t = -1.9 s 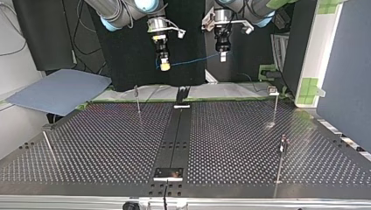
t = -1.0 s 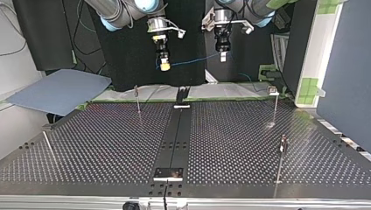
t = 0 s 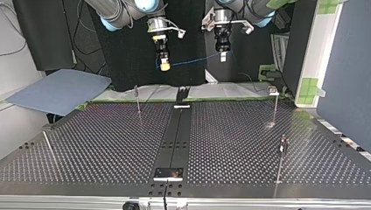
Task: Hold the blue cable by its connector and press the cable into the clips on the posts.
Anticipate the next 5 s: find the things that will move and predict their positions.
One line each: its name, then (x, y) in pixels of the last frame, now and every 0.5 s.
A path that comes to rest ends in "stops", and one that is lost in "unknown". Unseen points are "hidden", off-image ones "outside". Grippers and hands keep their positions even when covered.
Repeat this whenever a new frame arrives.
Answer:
blue cable: (213, 56) (214, 53) (214, 50) (214, 50) (214, 50) (214, 56) (217, 65) (220, 74) (226, 84) (236, 92) (247, 100)
robot's left gripper: (223, 60) (224, 59) (225, 54) (225, 53) (225, 53) (218, 57) (225, 63) (232, 77) (244, 88) (267, 98) (279, 108)
robot's right gripper: (166, 67) (166, 67) (166, 67) (164, 68) (165, 60) (166, 63) (169, 77) (173, 94) (169, 100) (171, 97) (180, 106)

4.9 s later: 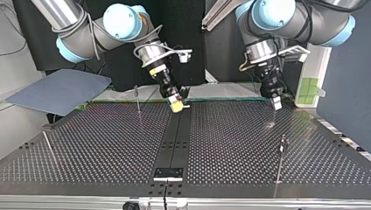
blue cable: (246, 99) (252, 107) (258, 115) (262, 122) (266, 127) (270, 132) (272, 134) (272, 134) (272, 135) (269, 143) (266, 144)
robot's left gripper: (278, 107) (285, 114) (299, 131) (302, 135) (304, 144) (311, 148) (314, 151) (316, 156) (315, 161) (312, 163) (310, 167)
robot's right gripper: (178, 104) (183, 111) (189, 114) (195, 119) (197, 121) (201, 126) (204, 125) (200, 127) (200, 131) (192, 136) (188, 141)

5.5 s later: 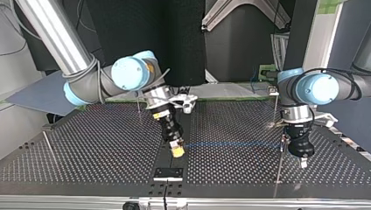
robot's left gripper: (304, 166) (305, 166) (304, 164) (300, 155) (292, 145) (297, 138) (287, 129) (288, 125) (291, 131) stops

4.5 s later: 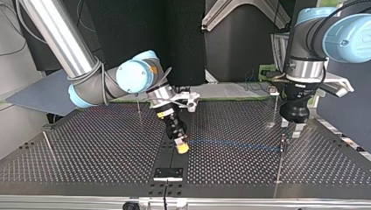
robot's left gripper: (291, 131) (291, 131) (278, 134) (273, 139) (264, 143) (246, 153) (246, 157) (257, 158) (260, 157) (257, 158) (252, 155)
robot's right gripper: (184, 145) (184, 145) (185, 144) (187, 144) (188, 143) (188, 143) (180, 146) (177, 147) (178, 146) (179, 146) (177, 141)

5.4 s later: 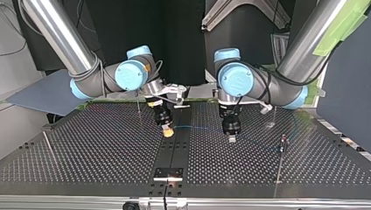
blue cable: (259, 144) (254, 140) (249, 131) (244, 125) (240, 121) (235, 117) (232, 115) (229, 115) (225, 117) (221, 116) (220, 113)
robot's left gripper: (234, 141) (217, 126) (208, 110) (199, 101) (191, 97) (184, 92) (178, 90) (169, 86) (167, 87) (165, 87) (163, 86)
robot's right gripper: (170, 130) (165, 112) (156, 104) (142, 98) (138, 87) (139, 72) (134, 59) (127, 67) (115, 71) (102, 73) (102, 79)

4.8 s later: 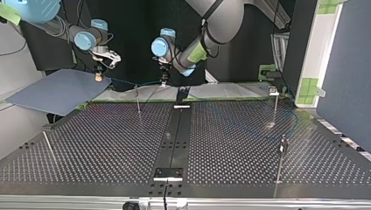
blue cable: (220, 113) (219, 113) (219, 113) (219, 114) (217, 118) (217, 111) (217, 115) (217, 119) (217, 122) (217, 120) (219, 109)
robot's left gripper: (164, 86) (163, 85) (159, 85) (157, 85) (156, 88) (155, 84) (151, 86) (152, 89) (155, 95) (155, 96) (161, 99)
robot's right gripper: (101, 76) (105, 80) (100, 82) (98, 82) (98, 83) (98, 81) (98, 82) (98, 84) (101, 89) (100, 93) (99, 98)

